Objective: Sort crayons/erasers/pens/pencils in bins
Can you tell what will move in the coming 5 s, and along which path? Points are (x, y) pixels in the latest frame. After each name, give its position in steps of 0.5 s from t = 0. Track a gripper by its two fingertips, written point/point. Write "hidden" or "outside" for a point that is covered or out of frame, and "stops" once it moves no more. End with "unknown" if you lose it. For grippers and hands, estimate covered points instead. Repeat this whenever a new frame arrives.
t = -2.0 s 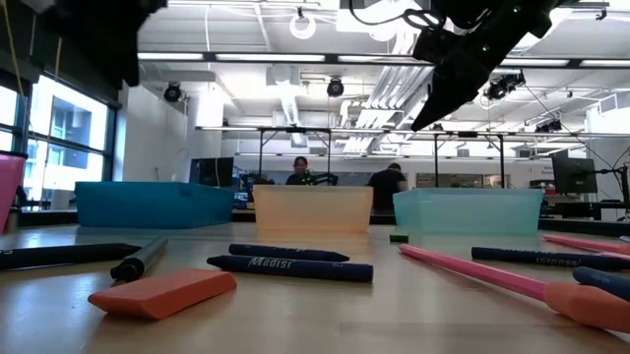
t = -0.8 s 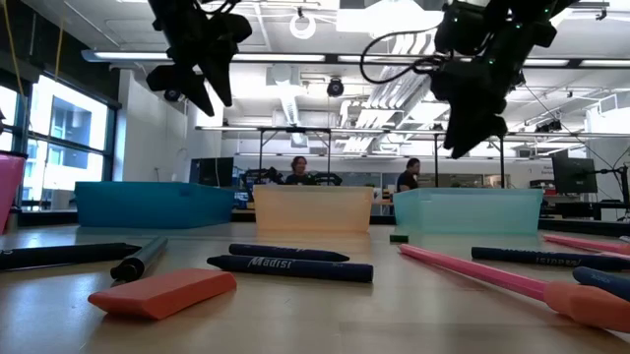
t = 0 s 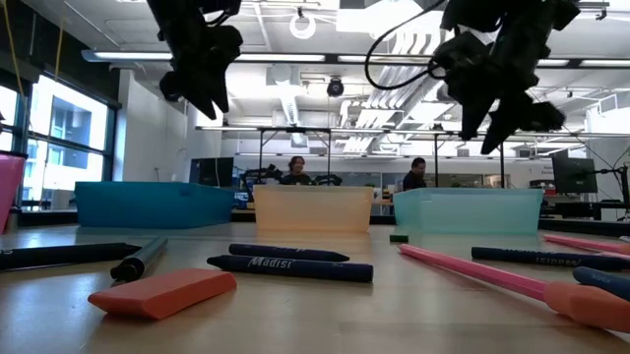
pink pencil with eraser cap: (592, 245) (592, 245) (592, 245) (592, 245) (592, 245) (592, 245) (592, 245) (581, 245) (520, 198) (491, 179) (472, 170)
robot's right gripper: (468, 141)/(485, 153) (512, 139)/(542, 149) (550, 173)/(584, 179) (573, 213)/(611, 217) (582, 227)/(623, 230) (594, 253)/outside (598, 256)/outside (614, 256)/(616, 256) (549, 207)/(549, 208) (442, 133)/(442, 133) (443, 131)/(443, 131)

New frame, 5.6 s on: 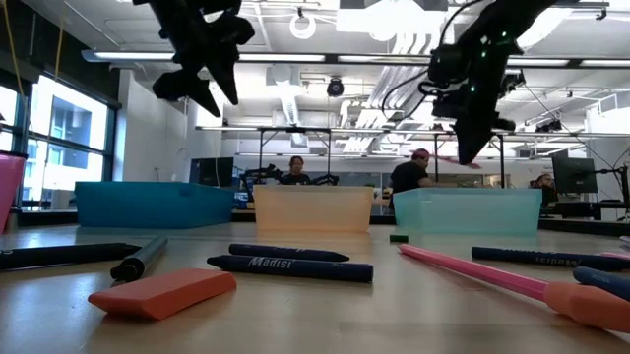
pink pencil with eraser cap: (449, 159) (450, 179) hidden hidden hidden hidden hidden hidden hidden hidden hidden
dark purple crayon: (288, 254) (288, 254) (288, 254) (288, 254) (288, 254) (288, 254) (288, 254) (289, 254) (292, 253) (295, 253) (300, 245)
robot's left gripper: (221, 116)/(236, 105) (221, 106)/(237, 92) (220, 98)/(231, 83) (240, 89)/(242, 73) (284, 95)/(283, 75) (294, 141)/(289, 126) (300, 171)/(286, 164) (283, 226)/(259, 229) (278, 264)/(255, 273) (275, 269)/(273, 269) (276, 267)/(275, 267)
robot's right gripper: (463, 165)/(463, 165) (467, 181)/(467, 181) (474, 192)/(475, 192) (469, 190)/(479, 192) (453, 153)/(466, 157) (448, 141)/(462, 146) stops

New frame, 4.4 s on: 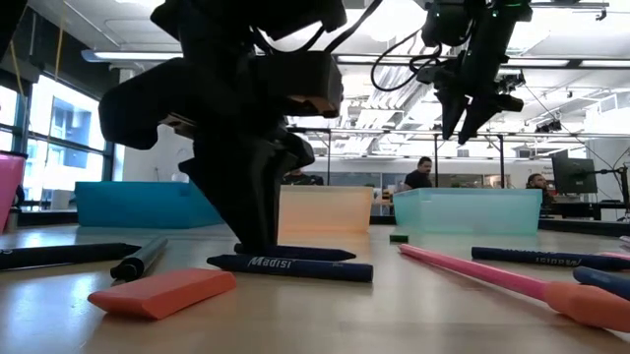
dark purple crayon: (294, 253) (297, 253) (312, 212) (336, 136) hidden hidden hidden hidden hidden hidden hidden
robot's left gripper: (275, 268)/(271, 270) (275, 269)/(274, 269) (294, 221)/(293, 221) (323, 143)/(323, 143) (312, 141)/(312, 141) (298, 183)/(298, 183) (295, 185)/(300, 183) (292, 145)/(299, 140) (260, 82)/(265, 75) (226, 76)/(229, 69) (226, 75)/(228, 69)
robot's right gripper: (446, 140)/(459, 144) (446, 140)/(459, 144) (446, 140)/(459, 144) (446, 140)/(459, 144) (438, 137)/(451, 141) (417, 128)/(427, 132) (404, 119)/(412, 124) (397, 114)/(404, 118) (386, 101)/(393, 109) (390, 59)/(403, 77) (370, 1)/(389, 27)

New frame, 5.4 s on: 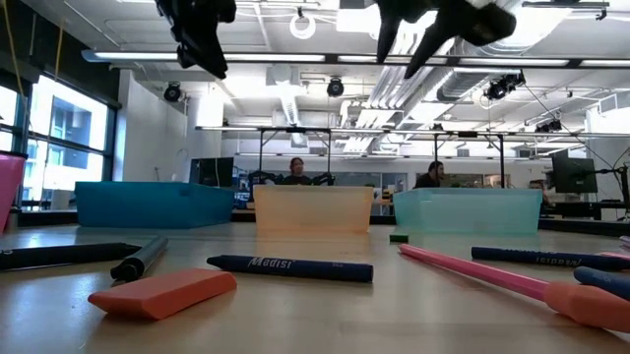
small green eraser: (399, 238) (399, 238) (399, 238) (399, 238) (401, 238) (406, 238) (377, 227) (327, 218) (307, 241) stops
robot's left gripper: (224, 77)/(225, 71) (210, 82)/(210, 77) (210, 82)/(210, 77) (211, 82)/(211, 76) (211, 82)/(211, 77) (211, 82)/(211, 77) (211, 82)/(210, 77) (205, 89)/(208, 83) (197, 92)/(200, 83) (181, 95)/(182, 86) (179, 96)/(180, 89)
robot's right gripper: (381, 70)/(405, 82) (383, 156)/(415, 164) (383, 190)/(413, 198) (383, 225)/(413, 231) (386, 243)/(415, 248) (404, 247)/(408, 247) (374, 212)/(379, 213) (313, 139)/(315, 140) (305, 130)/(322, 140) (267, 26)/(282, 41) (294, 96)/(313, 105)

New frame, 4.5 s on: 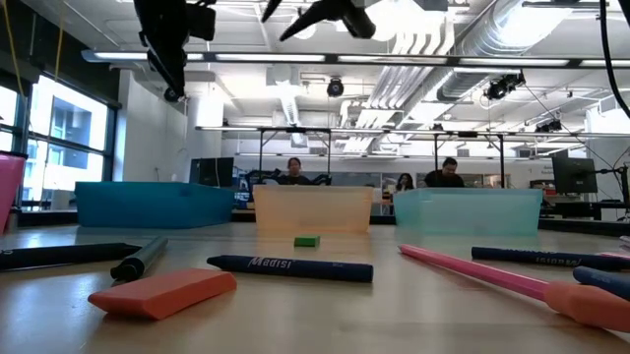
small green eraser: (307, 241) (307, 241) (307, 241) (307, 241) (307, 241) (307, 241) (305, 241) (323, 241) (348, 242) (348, 242) (343, 230)
robot's right gripper: (267, 26)/(282, 41) (294, 96)/(313, 105) (298, 168)/(321, 173) (295, 200)/(319, 204) (299, 220)/(324, 223) (300, 232)/(324, 235) (294, 245)/(319, 248) (328, 250)/(344, 250) (343, 251)/(357, 250) (340, 251)/(353, 251) (335, 226)/(348, 227)

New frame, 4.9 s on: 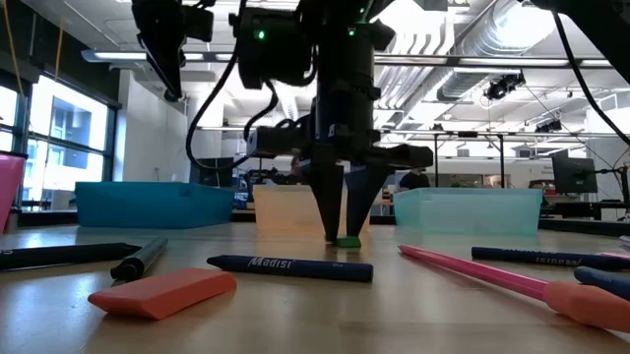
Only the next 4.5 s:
small green eraser: (348, 242) (323, 181) (285, 100) (264, 51) (270, 52) (276, 52) stops
robot's left gripper: (178, 96)/(178, 89) (172, 95)/(170, 86) (196, 73)/(192, 53) (230, 44)/(234, 15) (244, 44)/(252, 15) (257, 56)/(267, 29) (264, 51)/(272, 30) (268, 44)/(272, 35) (270, 46)/(271, 44) (271, 46)/(272, 43)
robot's right gripper: (337, 238)/(350, 238) (317, 188)/(330, 190) (275, 93)/(286, 100) (259, 43)/(267, 51) (267, 45)/(274, 51) (272, 50)/(277, 54) (267, 44)/(272, 47) stops

